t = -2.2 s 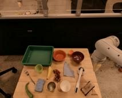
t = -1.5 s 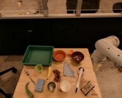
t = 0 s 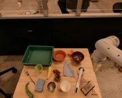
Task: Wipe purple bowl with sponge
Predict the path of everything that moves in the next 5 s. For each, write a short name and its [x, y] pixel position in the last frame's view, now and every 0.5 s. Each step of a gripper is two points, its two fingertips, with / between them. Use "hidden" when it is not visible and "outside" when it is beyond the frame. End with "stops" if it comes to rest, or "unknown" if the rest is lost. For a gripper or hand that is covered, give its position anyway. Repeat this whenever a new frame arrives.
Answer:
robot's right gripper: [95, 71]/[91, 57] [93, 73]/[87, 58] [87, 75]/[78, 62] [82, 78]/[71, 65] [80, 80]/[68, 68] [80, 80]/[69, 68] [83, 79]/[71, 67] [73, 78]/[59, 69] [61, 79]/[47, 72] [57, 81]/[43, 77] [52, 83]/[38, 80]

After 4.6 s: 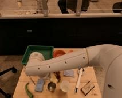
robot's right gripper: [57, 82]/[43, 77] [51, 84]/[37, 81] [48, 86]/[34, 83] [45, 87]/[31, 85] [41, 88]/[26, 86] [41, 88]/[26, 86] [41, 88]/[27, 87] [43, 89]/[29, 87] [42, 88]/[27, 86] [42, 88]/[28, 86] [43, 88]/[29, 87]

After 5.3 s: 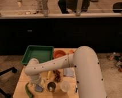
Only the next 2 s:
robot's right gripper: [44, 88]/[30, 87] [44, 88]/[30, 87] [44, 88]/[31, 87] [40, 88]/[36, 88] [37, 88]/[36, 88]

